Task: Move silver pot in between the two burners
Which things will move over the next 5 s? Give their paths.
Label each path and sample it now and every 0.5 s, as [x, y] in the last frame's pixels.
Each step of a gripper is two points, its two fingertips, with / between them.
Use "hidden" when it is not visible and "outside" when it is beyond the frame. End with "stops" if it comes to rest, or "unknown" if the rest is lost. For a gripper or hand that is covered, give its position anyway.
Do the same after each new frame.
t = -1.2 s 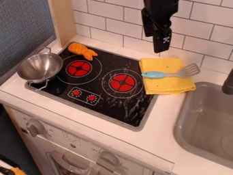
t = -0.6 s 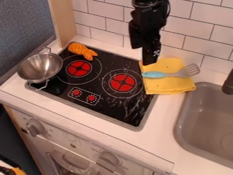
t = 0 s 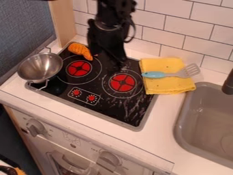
silver pot: [40, 68] [40, 68] [40, 68] [39, 68] [38, 67] [37, 67] [36, 65] [50, 59] [83, 49] [112, 53] [114, 55]
black robot gripper: [93, 55]/[116, 71] [72, 56]/[94, 71] [55, 59]/[74, 74] [49, 66]/[68, 78] [47, 70]/[67, 80] [46, 74]/[63, 80] [48, 72]/[54, 75] [62, 67]/[65, 70] [96, 59]/[98, 61] [123, 62]/[126, 64] [121, 61]/[129, 67]

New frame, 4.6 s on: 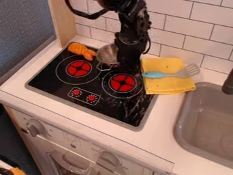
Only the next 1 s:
black robot gripper: [125, 64]/[128, 66] [120, 60]/[129, 67] [115, 56]/[131, 68]

